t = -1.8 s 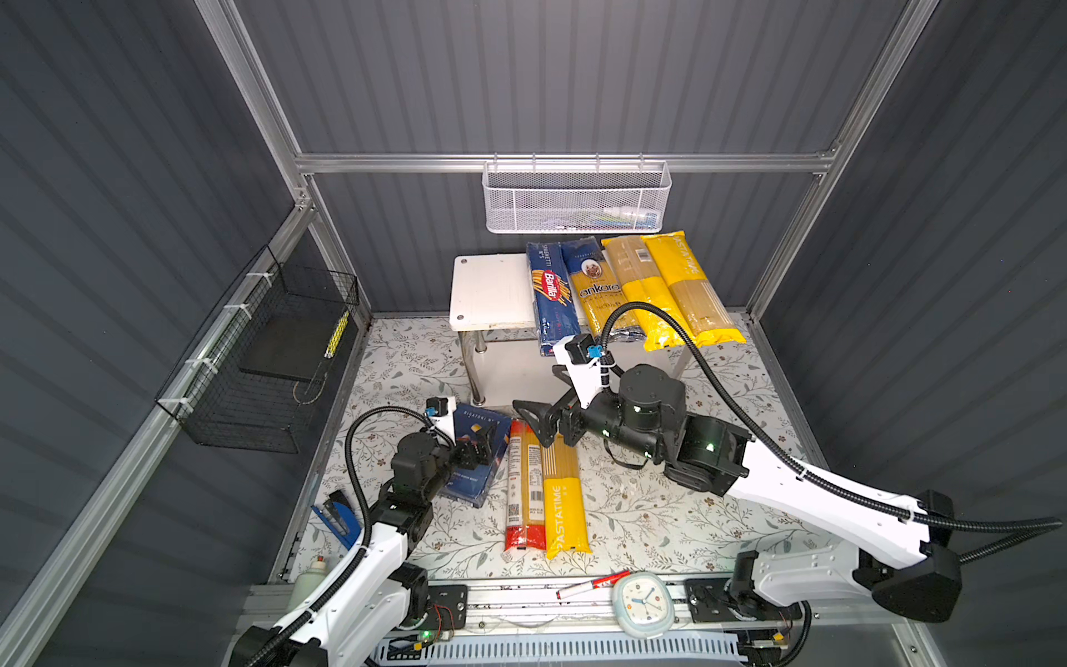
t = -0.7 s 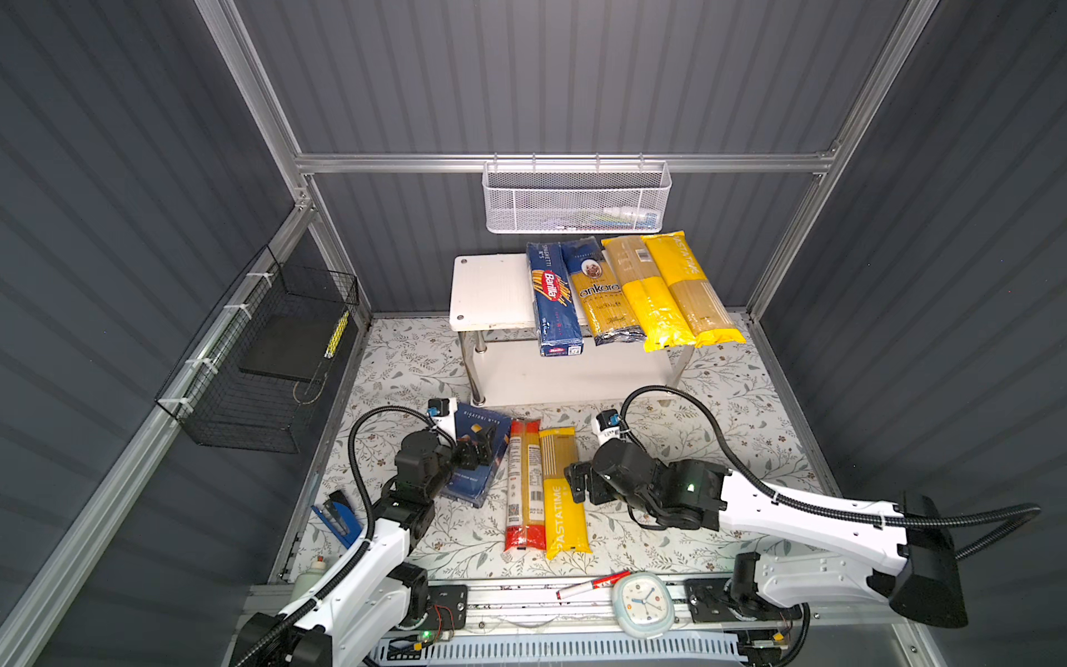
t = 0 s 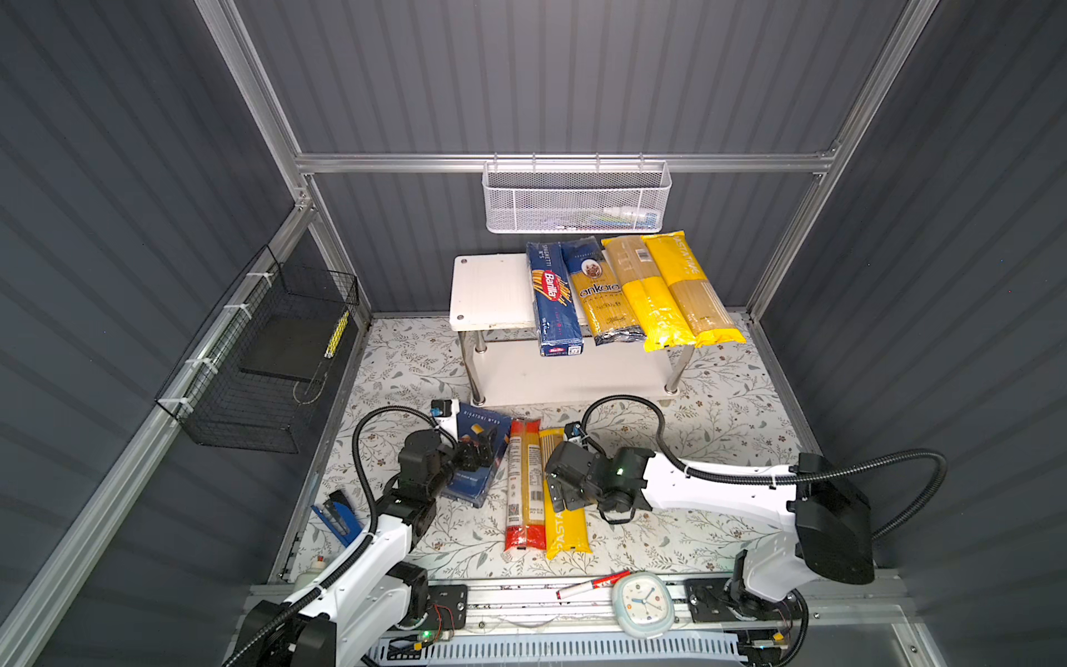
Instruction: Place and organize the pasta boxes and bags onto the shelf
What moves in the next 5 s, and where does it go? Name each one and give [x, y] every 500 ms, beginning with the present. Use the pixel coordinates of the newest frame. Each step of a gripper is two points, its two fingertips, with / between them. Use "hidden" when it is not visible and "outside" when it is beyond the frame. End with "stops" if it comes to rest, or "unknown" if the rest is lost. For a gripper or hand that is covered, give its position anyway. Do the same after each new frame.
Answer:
robot's right gripper: [553, 490]/[597, 477] [545, 500]/[588, 489] [550, 507]/[592, 496] [576, 499]/[616, 495] [579, 489]/[617, 490] [563, 503]/[605, 493] [558, 510]/[599, 497] [555, 510]/[596, 498] [557, 508]/[592, 498] [565, 505]/[589, 499] [581, 502]/[590, 500]

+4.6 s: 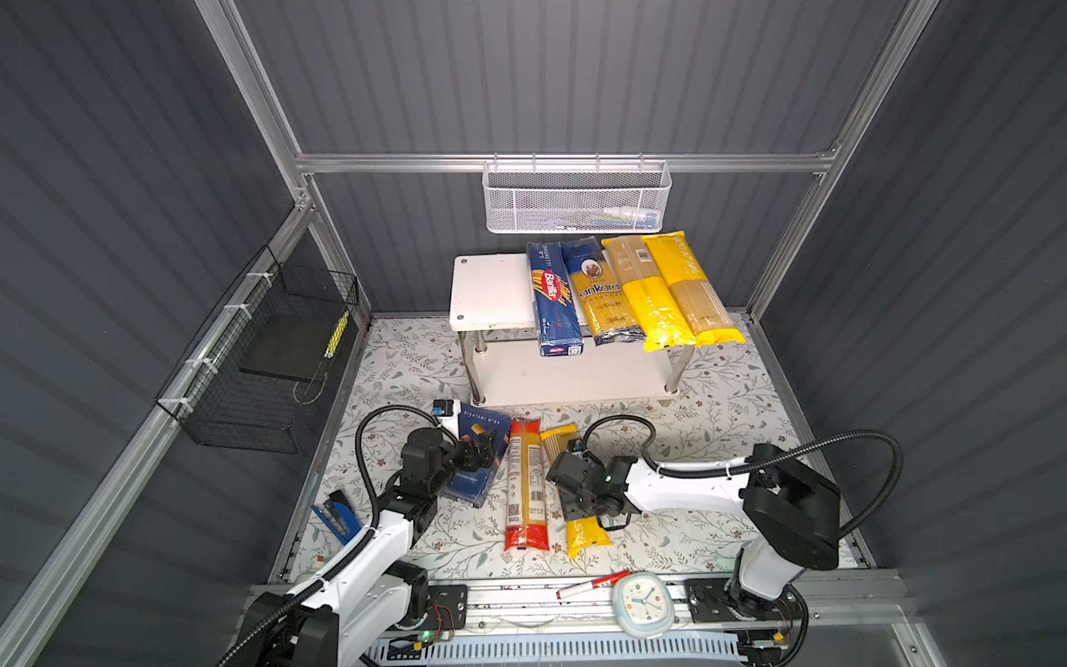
yellow spaghetti bag: [575, 492] [589, 490] [599, 486] [603, 489] [605, 490] [604, 490] [603, 489] [604, 487] [617, 477] [635, 468] [654, 459]
robot's right gripper: [567, 504]/[587, 499] [585, 501]/[594, 500] [603, 484]/[608, 483] [592, 486]/[629, 481] [584, 498]/[625, 488] [581, 496]/[619, 487] [587, 491]/[610, 487] [597, 487]/[607, 486] [610, 475]/[616, 474] [634, 465]/[639, 465] [648, 456]/[653, 457]

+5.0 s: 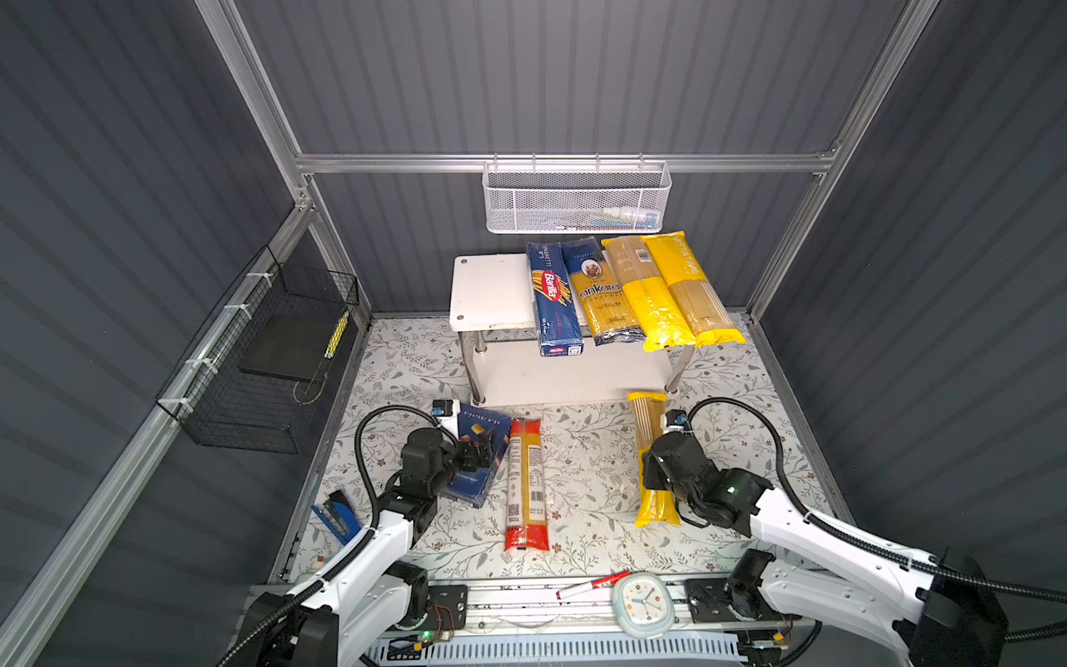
yellow spaghetti bag: [654, 459] [657, 428] [658, 402] [653, 385] [649, 380] [650, 405] [652, 417] [654, 430] stops
robot's right gripper: [648, 456]/[653, 457] [653, 427]/[658, 427] [650, 403]/[656, 403] [649, 389]/[656, 390] [643, 383]/[656, 385] [637, 372]/[666, 379] [637, 413]/[676, 421] [649, 465]/[691, 476] [638, 464]/[680, 473] stops

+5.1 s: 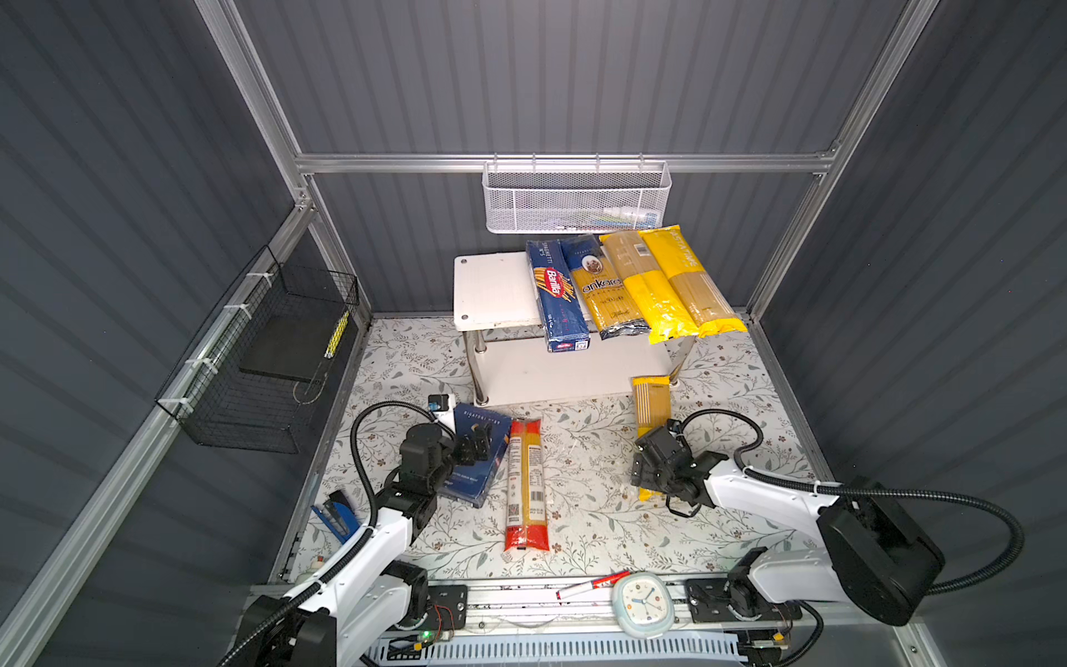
yellow spaghetti bag: [655, 437] [655, 437] [657, 437] [659, 427] [659, 406] [650, 386] [645, 366] stops
robot's left gripper: [450, 423]/[489, 423] [450, 423]/[489, 423] [450, 423]/[489, 423] [450, 422]/[489, 423] [450, 422]/[489, 423] [450, 423]/[489, 423] [450, 423]/[489, 423] [449, 422]/[489, 423] [447, 421]/[487, 422] [433, 418]/[475, 416] [415, 435]/[460, 428]
robot's right gripper: [638, 469]/[675, 477] [647, 470]/[667, 475] [652, 469]/[667, 472] [656, 452]/[669, 453] [660, 422]/[671, 423] [653, 405]/[662, 405] [653, 388]/[660, 388] [642, 381]/[668, 384] [643, 391]/[682, 399] [600, 443]/[641, 440] [532, 472]/[574, 464]

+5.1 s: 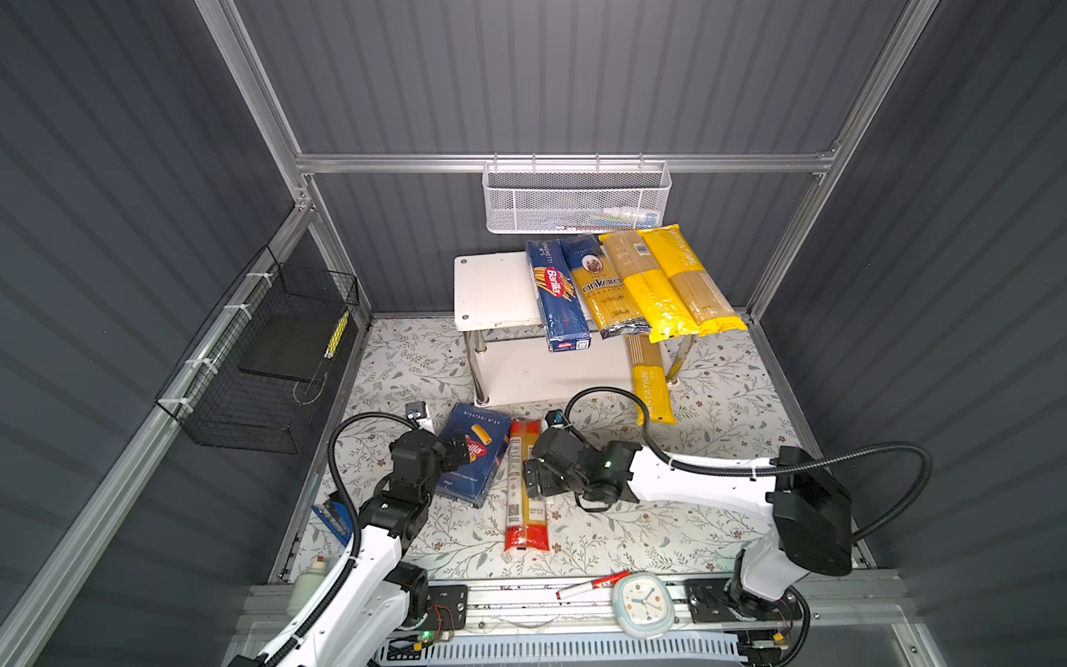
red spaghetti bag: [525, 484] [525, 484] [525, 484] [552, 480] stops
robot's right gripper: [523, 476]/[566, 467] [512, 491]/[554, 477] [515, 496]/[556, 482] [554, 494]/[594, 480] [531, 494]/[571, 476] [528, 511]/[566, 483] [532, 506]/[573, 486] [537, 508]/[578, 492] [539, 505]/[580, 490] [541, 504]/[575, 492] [548, 501]/[566, 494]

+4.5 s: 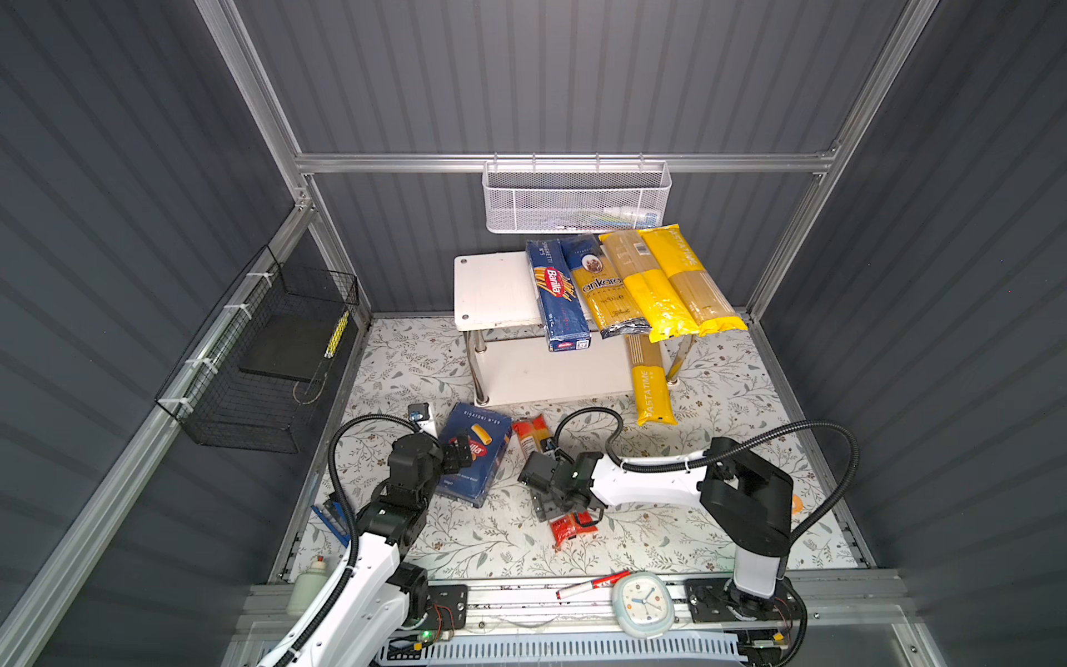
red spaghetti bag: [552, 480] [556, 476] [561, 472] [565, 469] [577, 452] [594, 440] [606, 426] [610, 401] [612, 376] [614, 369] [614, 380]
robot's right gripper: [541, 504]/[575, 492] [548, 501]/[566, 494] [560, 496]/[569, 493] [570, 484]/[572, 484] [580, 471]/[582, 471] [599, 458]/[600, 457] [610, 444]/[612, 444] [613, 413]/[615, 413] [614, 391]/[616, 391] [614, 382]/[618, 383] [611, 370]/[620, 372]

